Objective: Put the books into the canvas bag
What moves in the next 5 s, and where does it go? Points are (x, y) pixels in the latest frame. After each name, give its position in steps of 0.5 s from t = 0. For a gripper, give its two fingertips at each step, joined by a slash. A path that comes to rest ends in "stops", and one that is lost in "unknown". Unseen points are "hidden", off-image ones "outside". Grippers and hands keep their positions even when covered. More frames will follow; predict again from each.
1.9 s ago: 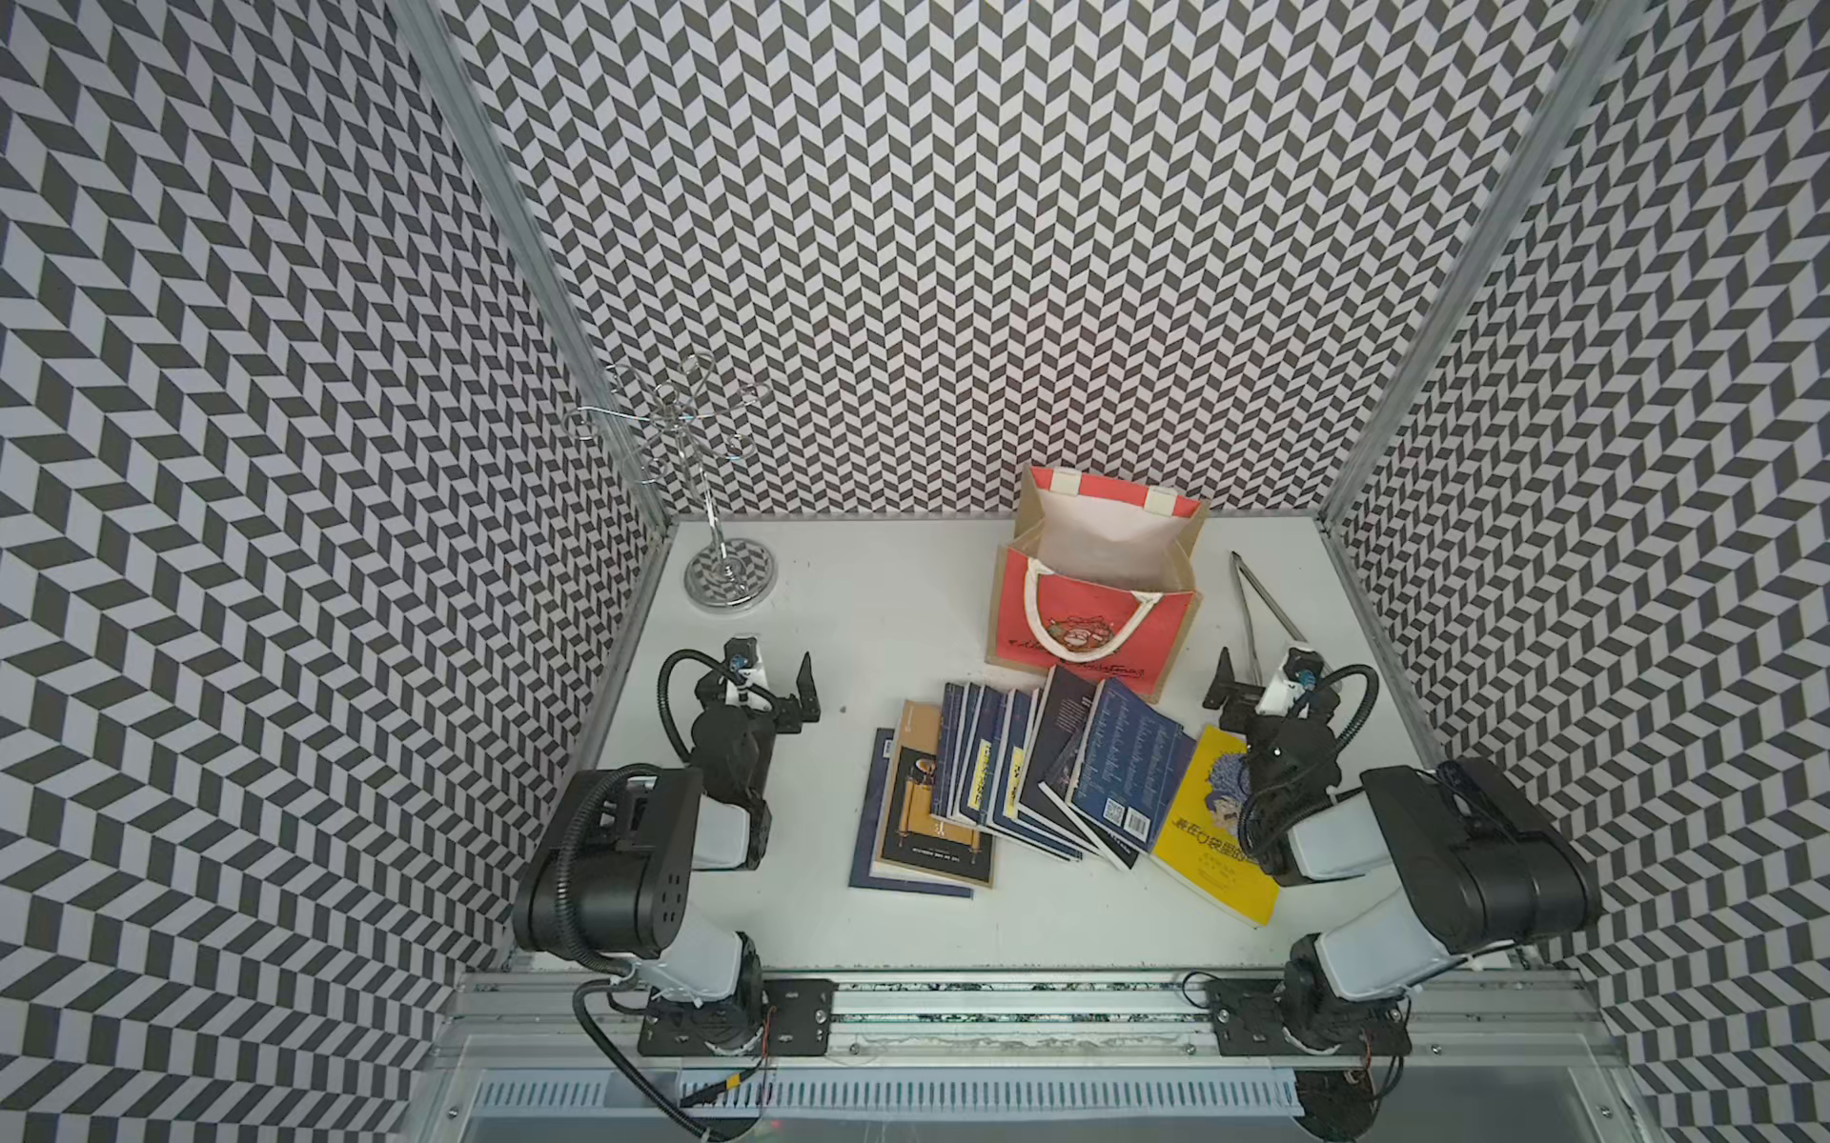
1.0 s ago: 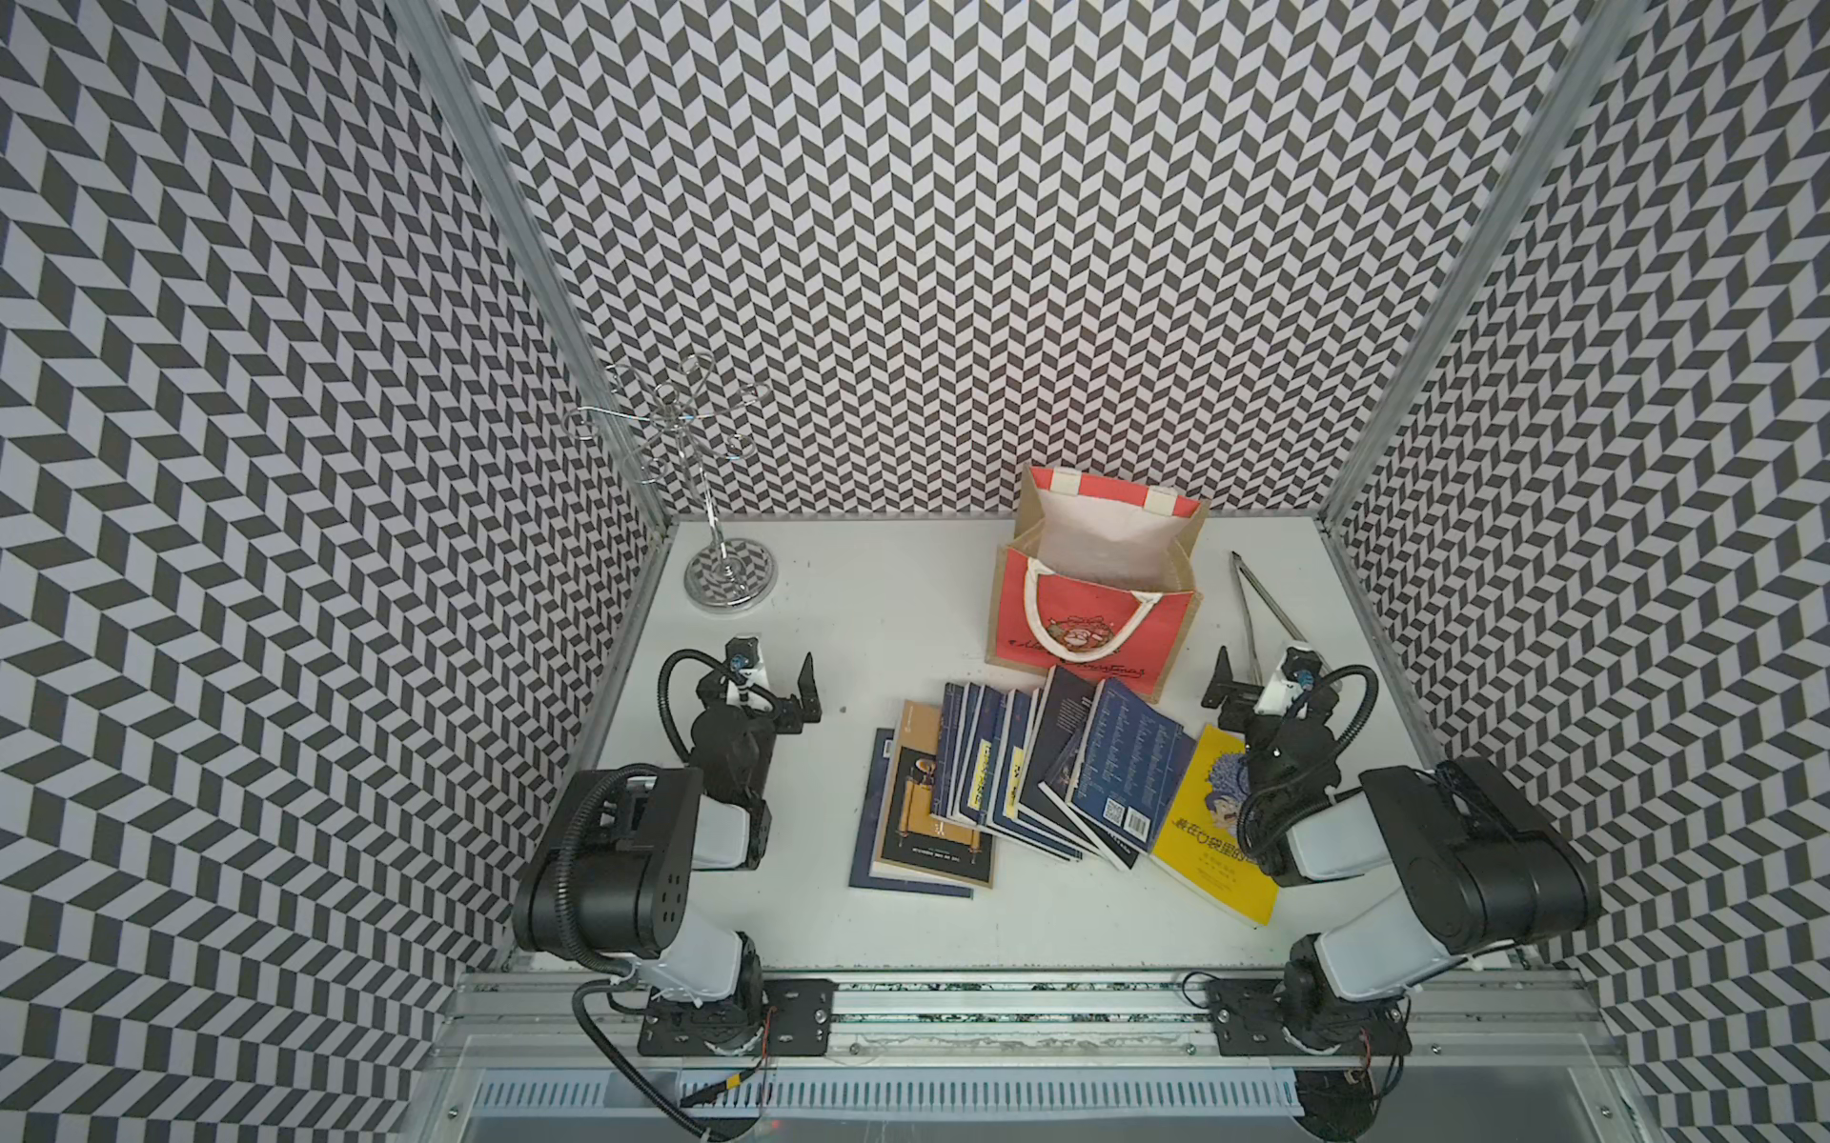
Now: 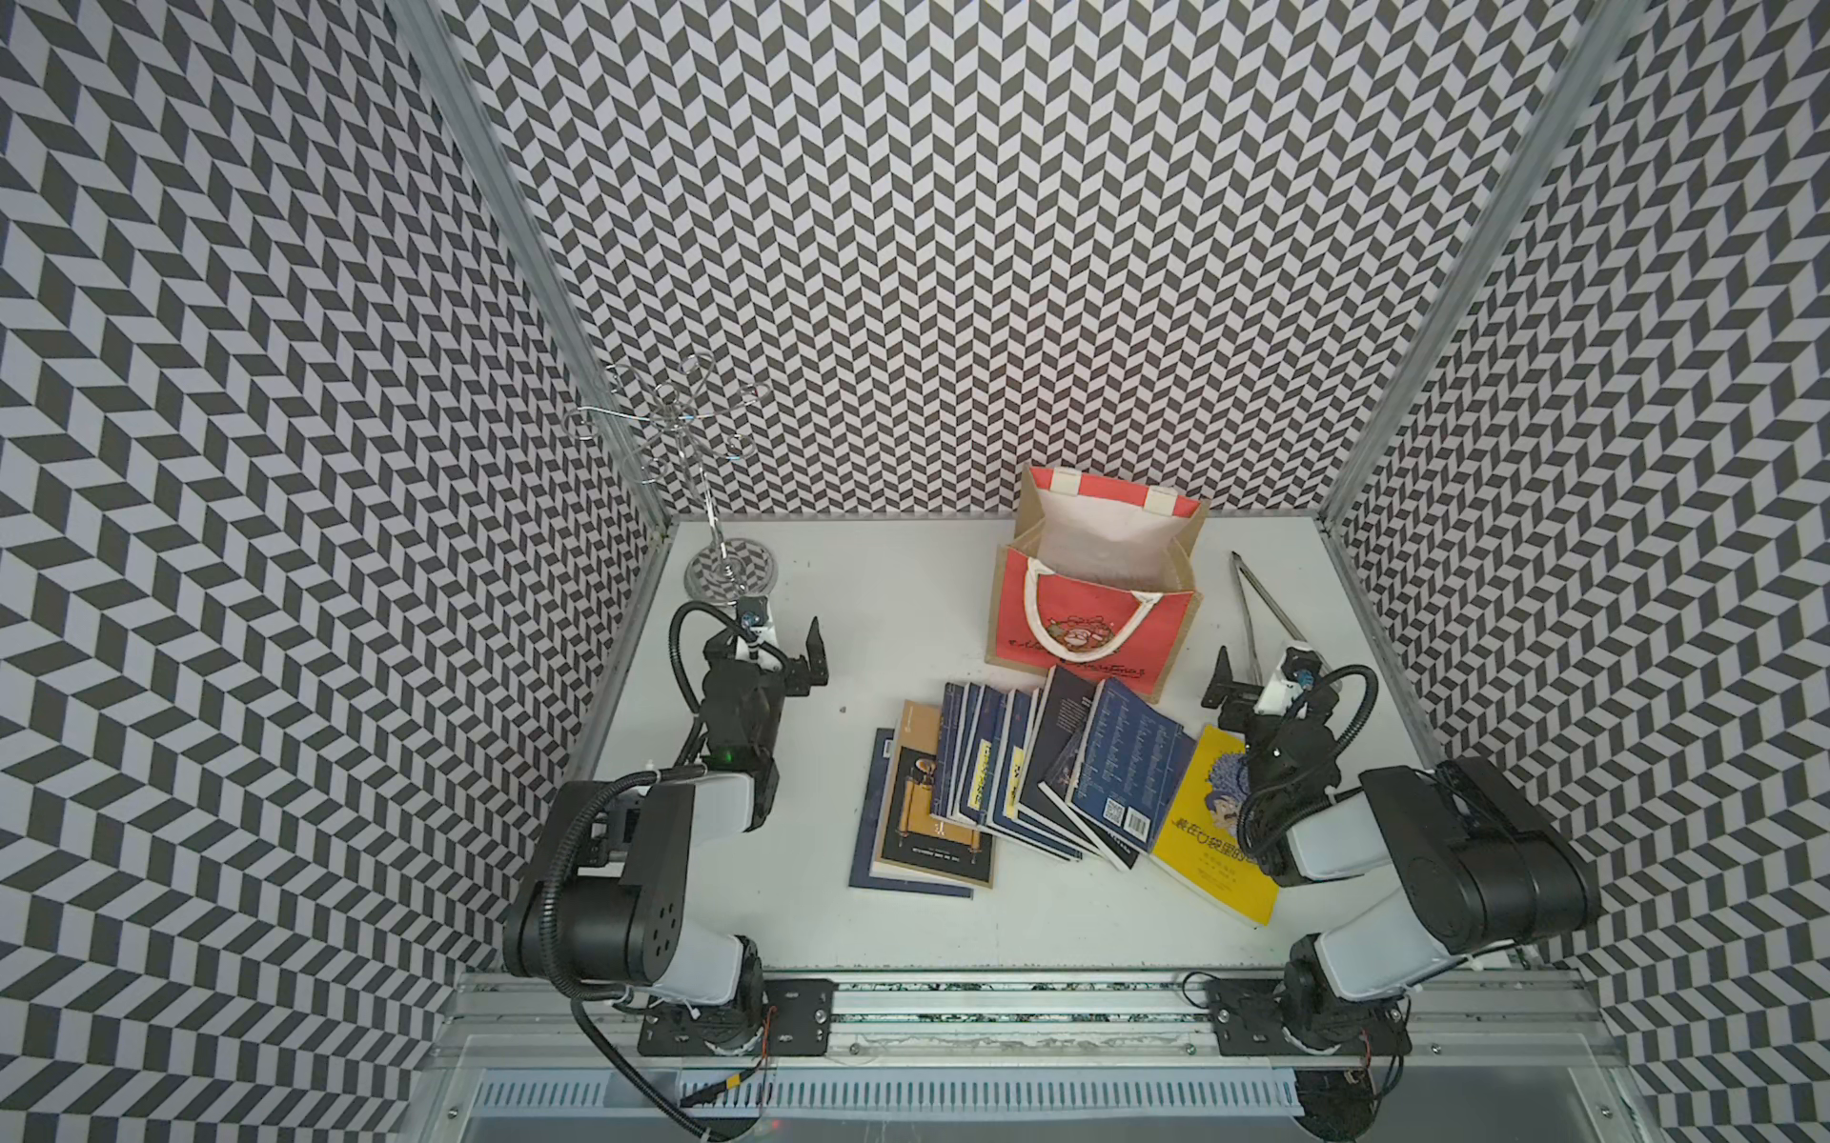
robot's left gripper: (746, 620)/(817, 621) (761, 608)/(829, 583) (867, 693)/(942, 686) (900, 745)/(976, 752) (913, 738)/(987, 745) (961, 714)/(1029, 735) (1019, 707)/(1081, 741) (1012, 681)/(1075, 710) (985, 680)/(1047, 705) (1024, 778)/(1073, 808) (1061, 824)/(1107, 851)
robot's right gripper: (1223, 649)/(1300, 663) (1223, 650)/(1300, 663) (1222, 650)/(1298, 663) (1230, 643)/(1308, 659) (1216, 653)/(1285, 685) (1147, 738)/(1215, 756) (1150, 733)/(1208, 753) (1125, 740)/(1182, 755) (1109, 749)/(1155, 756) stops

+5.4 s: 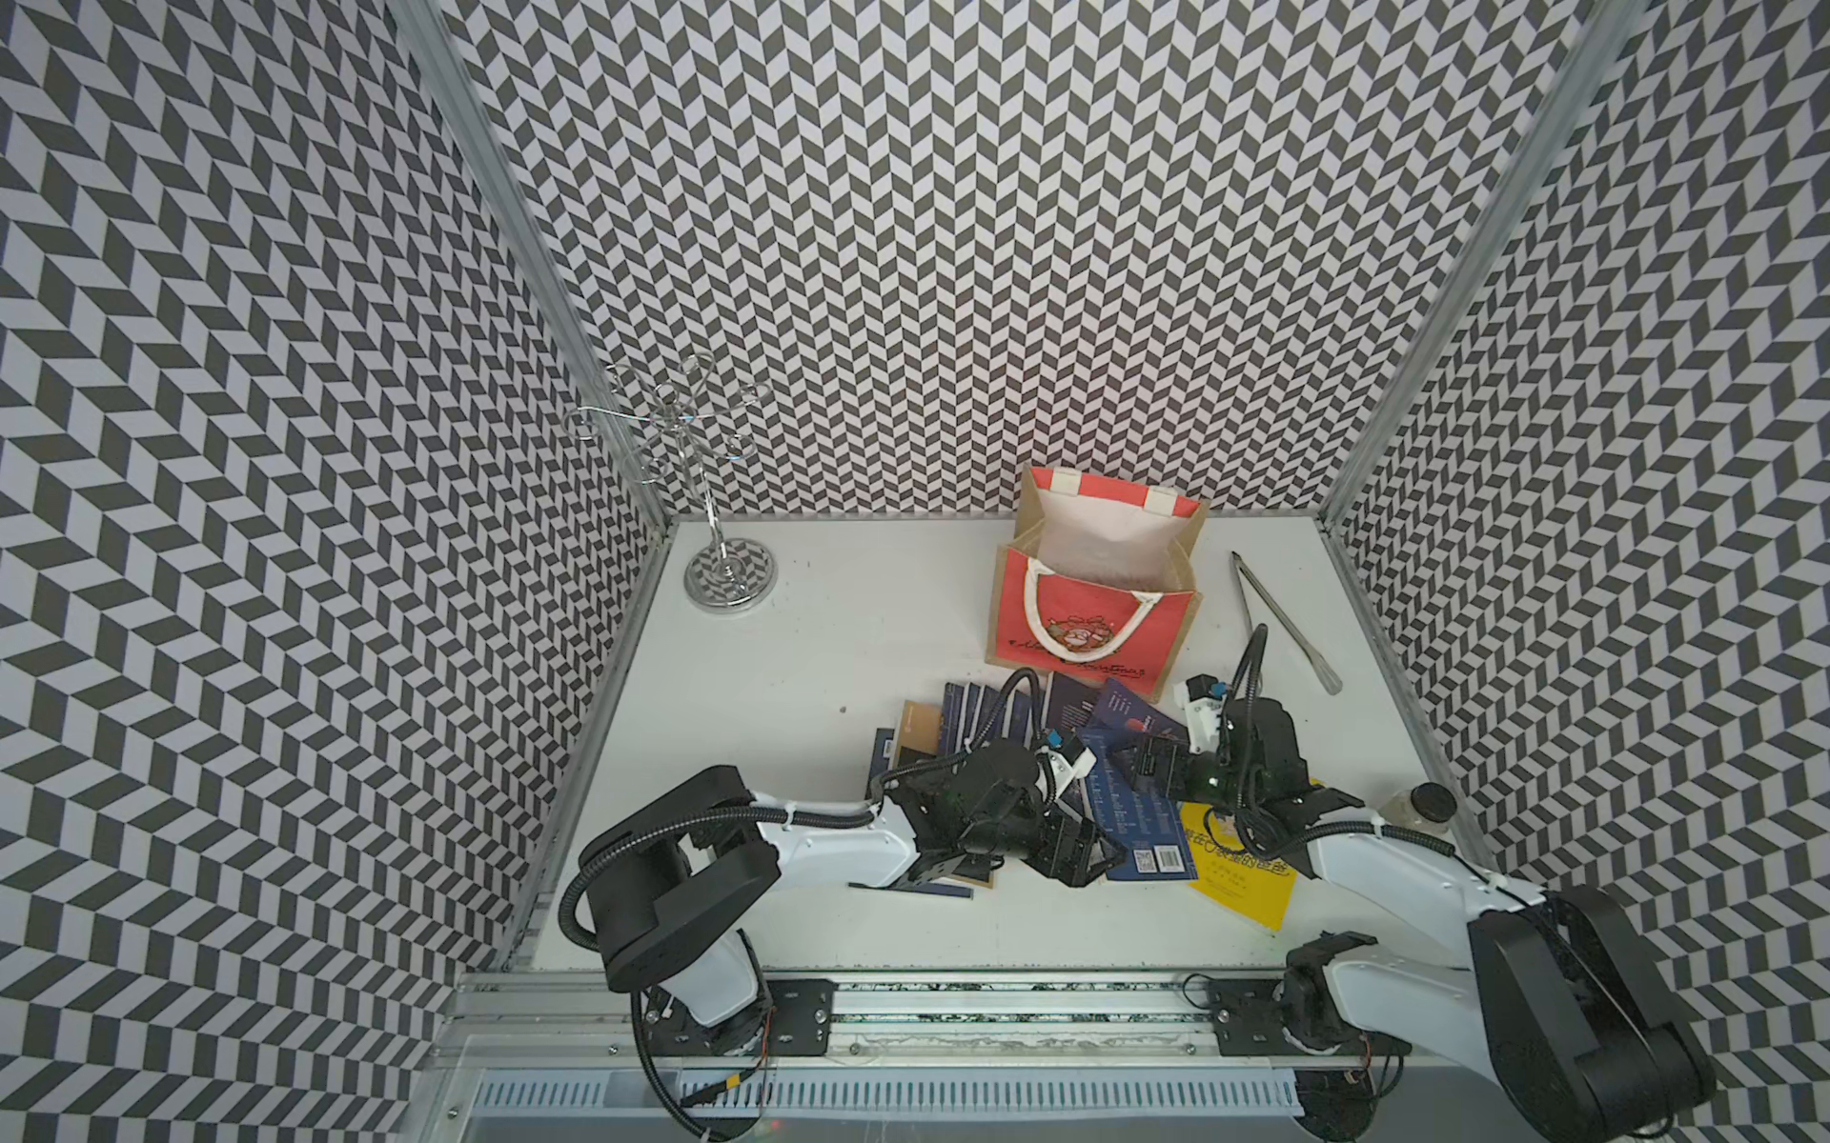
blue book with white text: (1132, 800) (1130, 799) (1128, 798) (1105, 777) (1020, 699) (1032, 708) (1044, 717) (976, 680) (930, 657) (918, 656) (906, 654)
robot's left gripper: (1082, 832)/(1127, 857) (1094, 835)/(1131, 851) (1100, 835)/(1114, 841) (1081, 806)/(1082, 807) (984, 739)/(986, 740) (989, 748)/(990, 750) (987, 757)/(988, 760) (957, 741)/(958, 743) (909, 719)/(910, 720) stops
robot's right gripper: (1107, 752)/(1157, 761) (1109, 752)/(1159, 762) (1108, 758)/(1157, 766) (1109, 758)/(1155, 761) (1118, 737)/(1149, 714) (1107, 776)/(1114, 718) (1093, 776)/(1100, 711) (1089, 738)/(1096, 684) (1066, 722)/(1067, 683) (1012, 720)/(999, 677) (976, 700)/(967, 682)

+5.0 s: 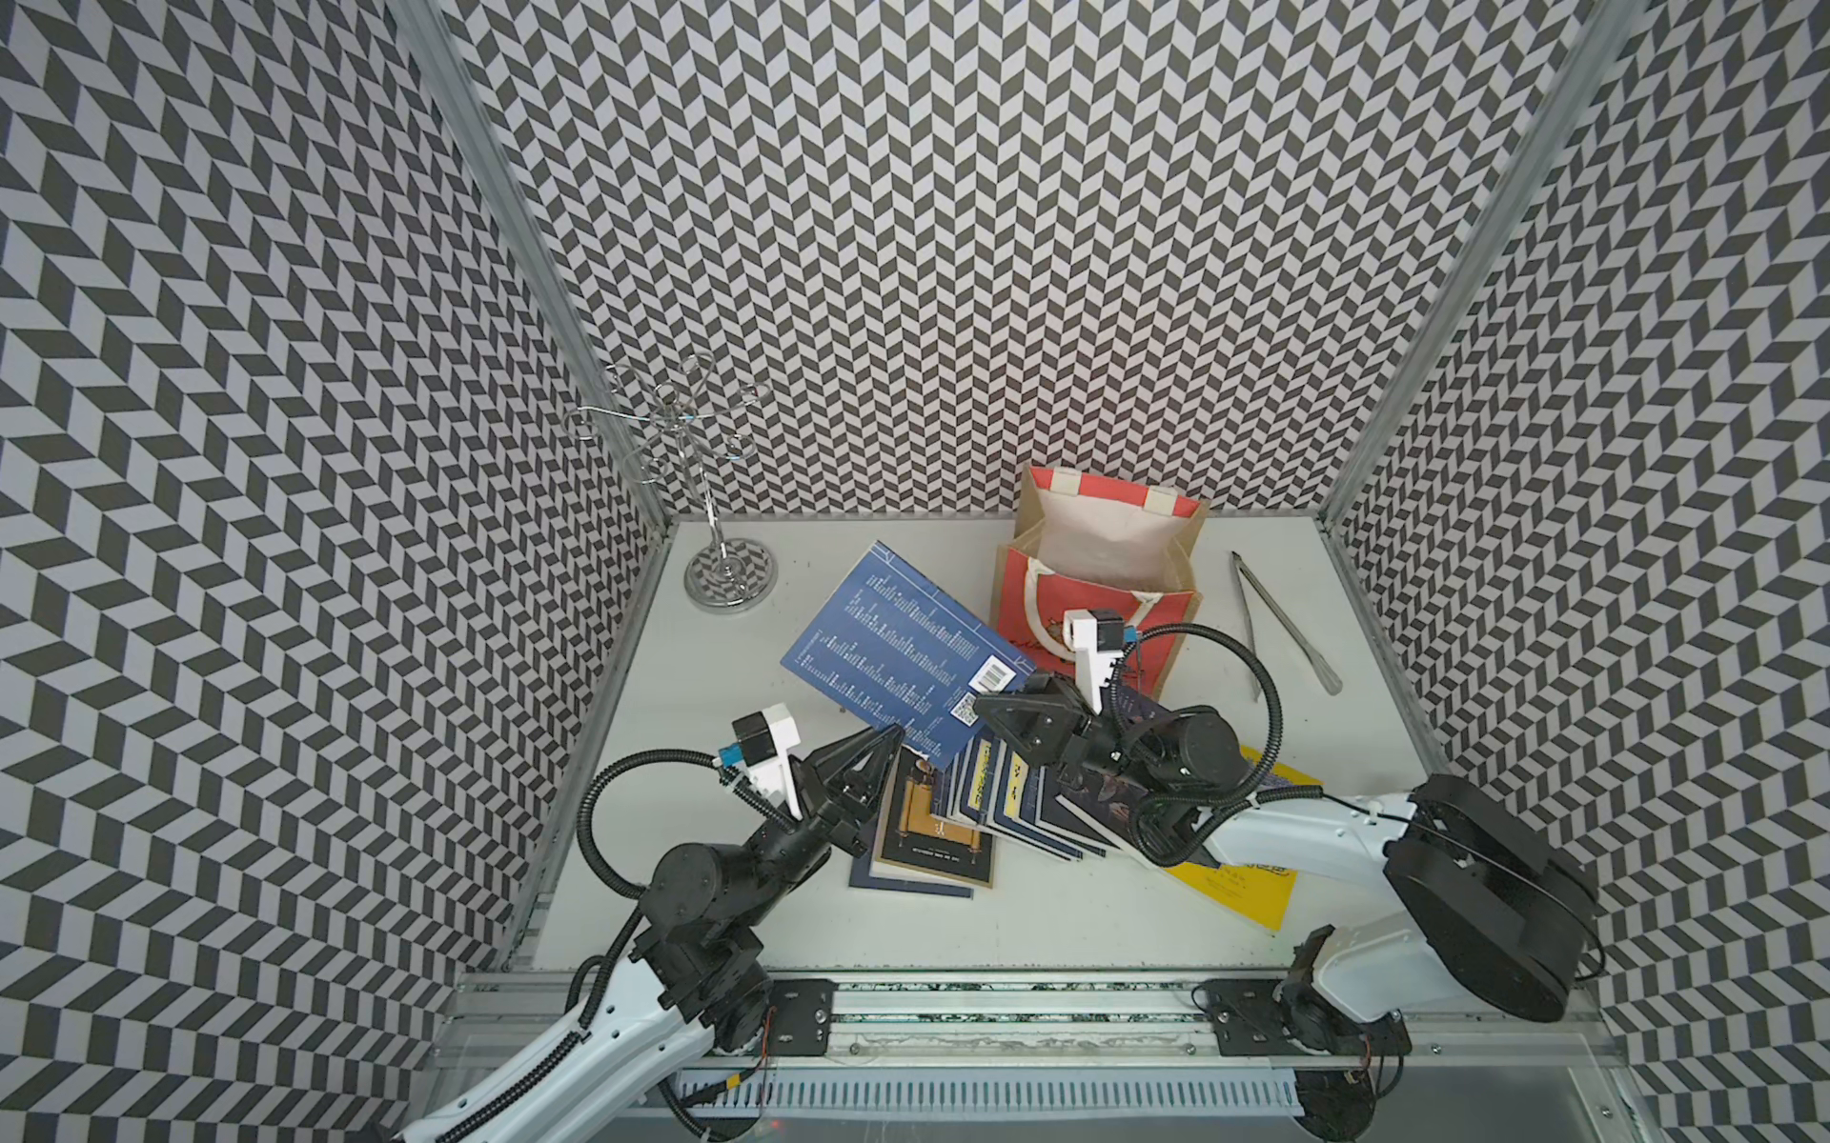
blue book with white text: (906, 654) (924, 617) (1089, 483) (1117, 489) (1144, 496) (1118, 518) (1059, 516) (1018, 526) (1006, 534) (998, 586) (1014, 564)
red canvas bag: (1095, 580) (1095, 580) (1095, 580) (1095, 580) (1095, 580) (1072, 578) (1018, 566) (974, 550) (981, 546) (961, 563) (988, 563)
robot's left gripper: (897, 721)/(898, 722) (874, 692)/(911, 726) (910, 597)/(975, 610) (935, 514)/(1008, 518) (998, 498)/(1055, 514) (1015, 509)/(1025, 512) (940, 514)/(941, 515) (912, 505)/(913, 505) (953, 503)/(955, 504) stops
robot's right gripper: (976, 700)/(967, 682) (980, 648)/(980, 646) (1116, 507)/(1121, 507) (1176, 485)/(1183, 486) (1174, 514)/(1182, 514) (1160, 528)/(1167, 528) (1088, 523)/(1094, 522) (1044, 528)/(1049, 528) (1035, 529)/(1041, 529) (1024, 583)/(1030, 584) (1037, 580)/(1042, 581)

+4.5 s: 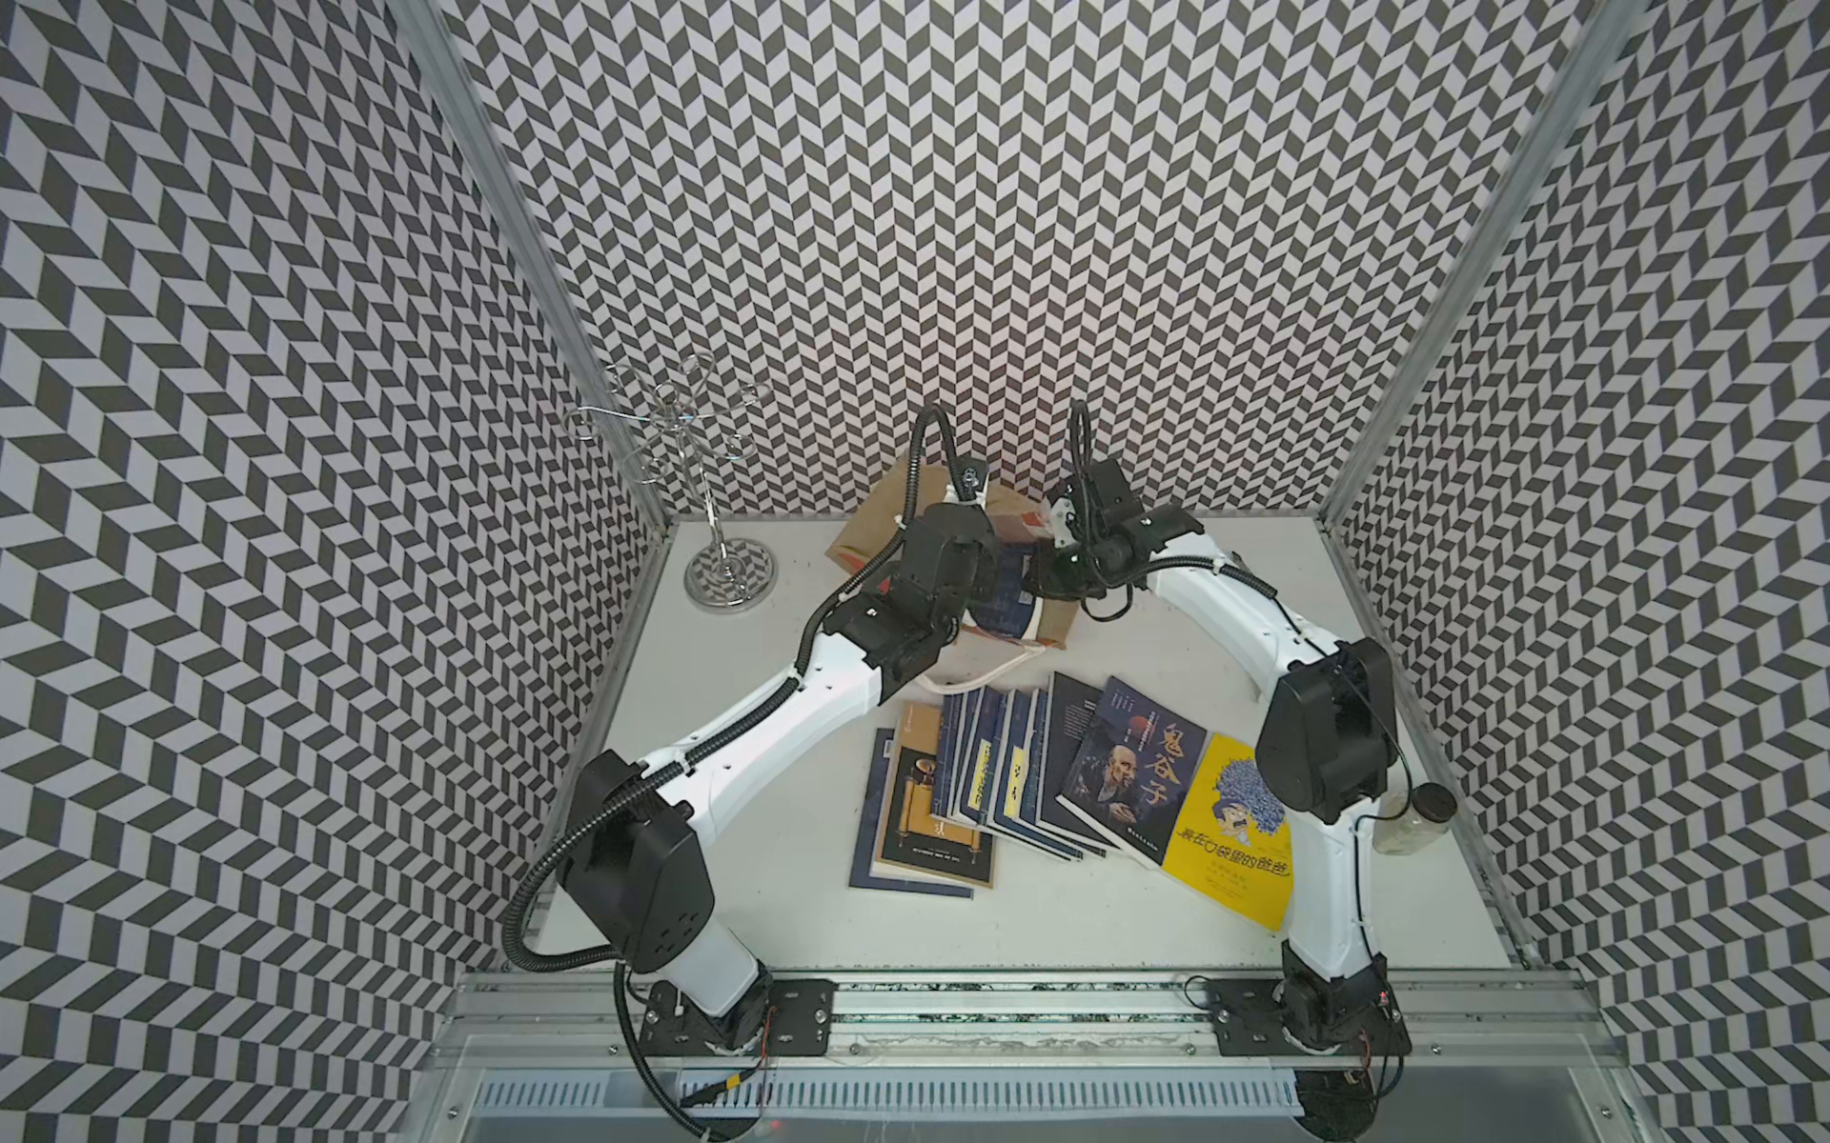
blue book with white text: (998, 586) (1014, 564) (1026, 578) (1031, 606) (1032, 592) (1037, 601) (1045, 601) (1059, 590) (1075, 577) (1083, 569) (1087, 564)
red canvas bag: (961, 563) (988, 563) (1010, 569) (1023, 574) (1026, 569) (1029, 569) stops
robot's right gripper: (1024, 583)/(1030, 584) (1037, 580)/(1042, 581) (1060, 544)/(1065, 545) (1057, 588)/(1062, 590) (1066, 596)/(1072, 598) (1062, 584)/(1089, 593) (1099, 554)/(1149, 565) (1109, 590)/(1153, 601) (1126, 585)/(1129, 586) (1158, 545)/(1161, 546) (1150, 540)/(1153, 541)

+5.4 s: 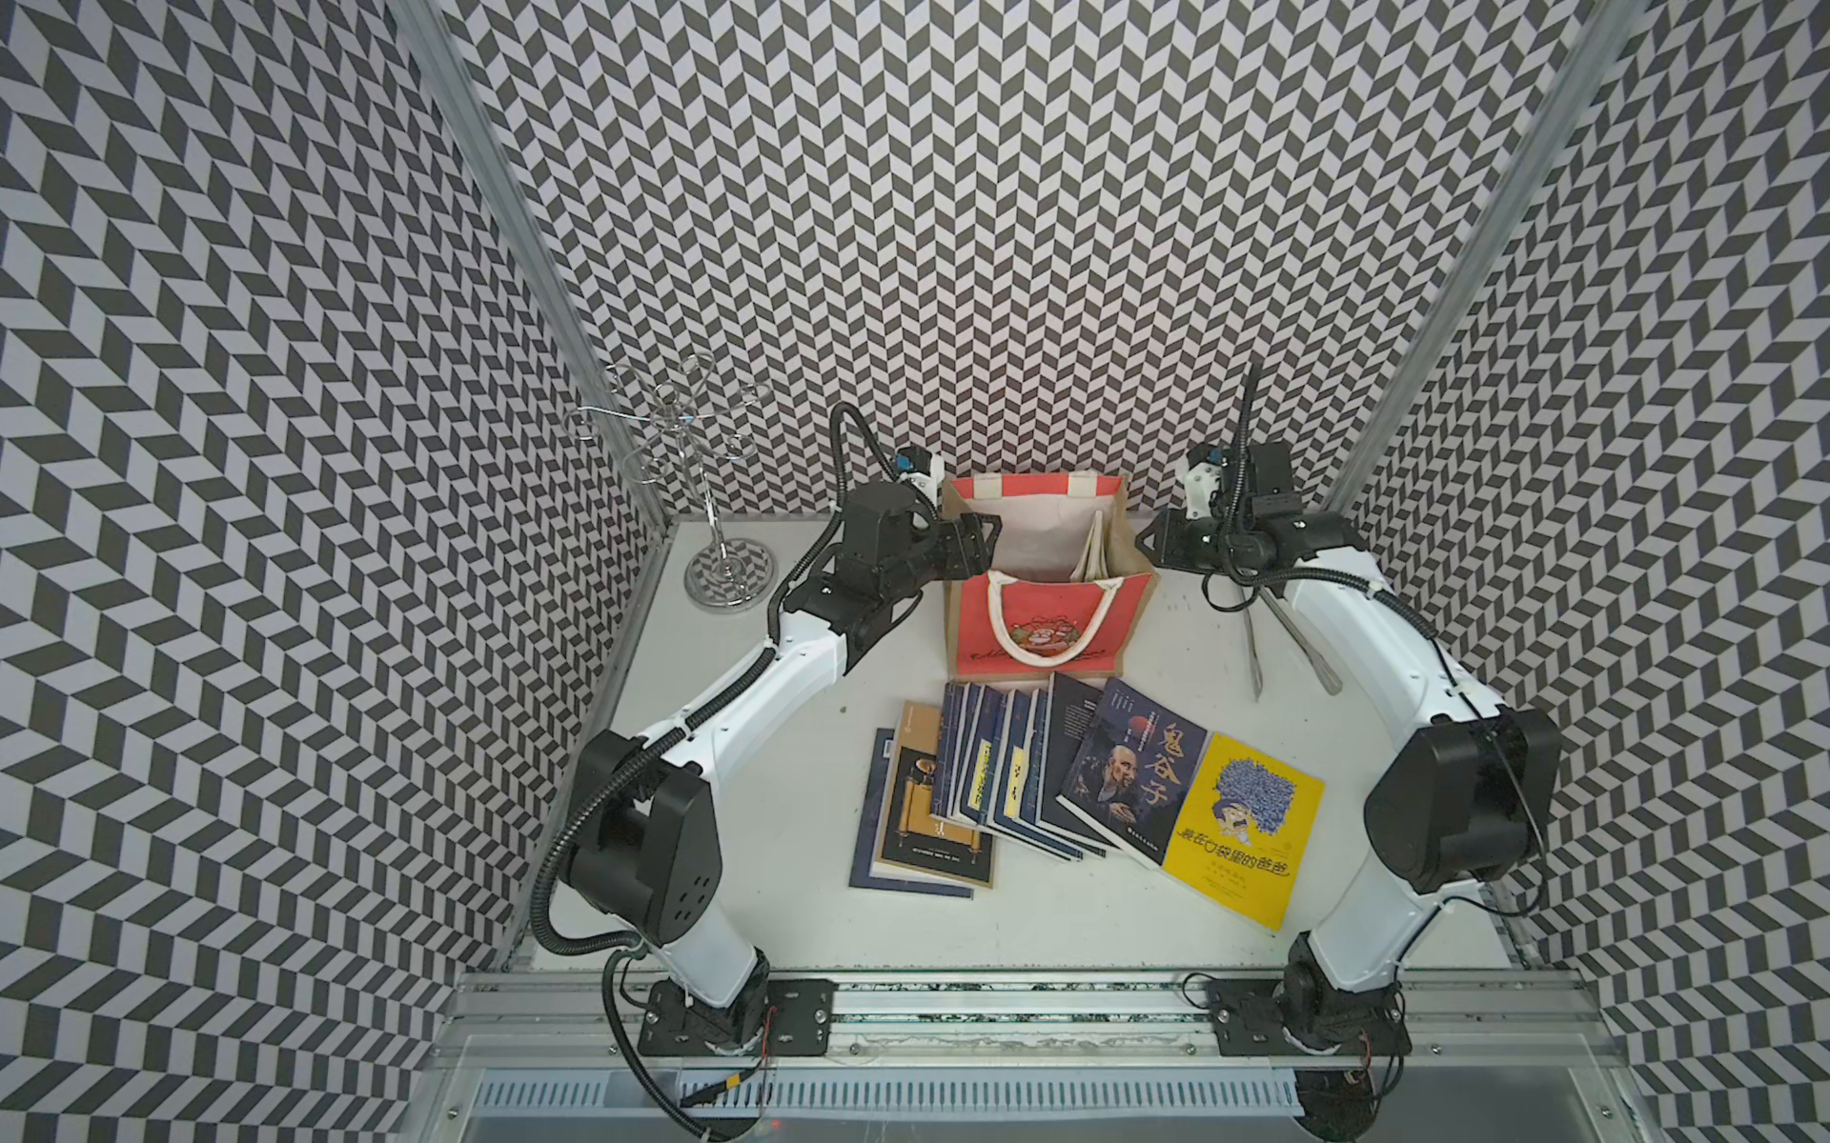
dark book with portrait cover: (1132, 769) (1132, 769) (1132, 769) (1132, 769) (1127, 769) (1103, 768) (1076, 767) (1064, 771) (1044, 768) (998, 739) (987, 738)
robot's left gripper: (954, 523)/(999, 520) (918, 578)/(980, 578) (993, 697)/(1048, 725) (1079, 753)/(1130, 789) (1062, 738)/(1117, 758) (1033, 747)/(1087, 764) (1024, 751)/(1061, 760) (1021, 750)/(1037, 754) (1021, 746)/(1024, 747) (971, 717)/(975, 722) (957, 730)/(960, 736)
robot's right gripper: (1140, 539)/(1158, 542) (1127, 534)/(1162, 540) (1164, 607)/(1227, 618) (1155, 757)/(1214, 784) (1133, 745)/(1184, 769) (1102, 776)/(1145, 785) (1083, 784)/(1124, 784) (1068, 791)/(1107, 785) (1055, 806)/(1091, 790) (1110, 713)/(1152, 667) (1064, 729)/(1094, 653)

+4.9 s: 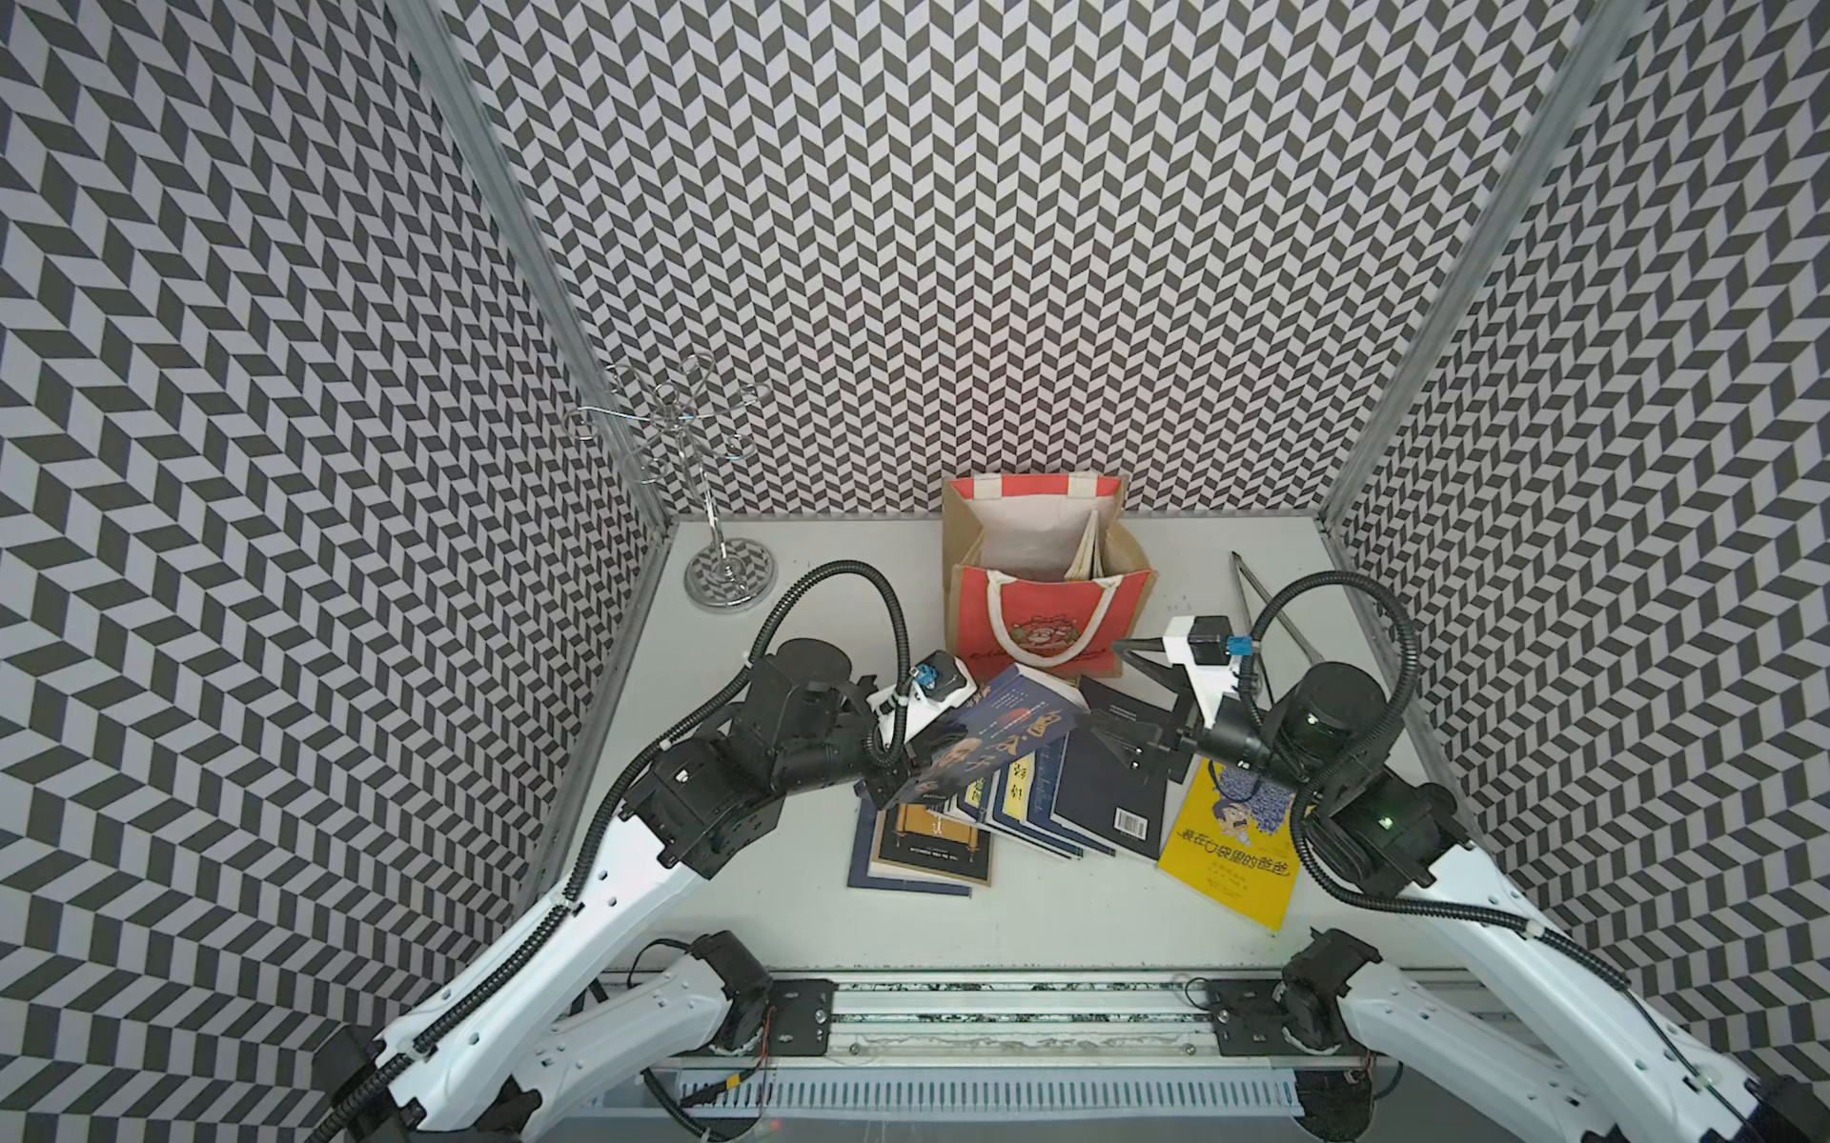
dark book with portrait cover: (987, 734) (987, 754) (998, 766) (1030, 644) (1067, 488) (1093, 424) (1087, 477) (1076, 512) (1065, 527) (1055, 537) (1055, 517)
robot's left gripper: (959, 721)/(962, 728) (952, 742)/(953, 750) (952, 761)/(953, 769) (926, 657)/(958, 720) (855, 511)/(926, 533) (897, 508)/(966, 526) (941, 507)/(1000, 525) (943, 517)/(988, 532) (899, 551)/(970, 571) (847, 586)/(923, 606) (854, 584)/(928, 603)
robot's right gripper: (1076, 718)/(1109, 650) (1035, 769)/(1067, 682) (1044, 768)/(1053, 727) (1051, 743)/(1055, 730) (1074, 501)/(1083, 495) (1137, 451)/(1148, 451) (1125, 519)/(1136, 520) (1106, 532)/(1116, 532) (1093, 549)/(1103, 549) (1083, 552)/(1093, 551) (1081, 513)/(1092, 513)

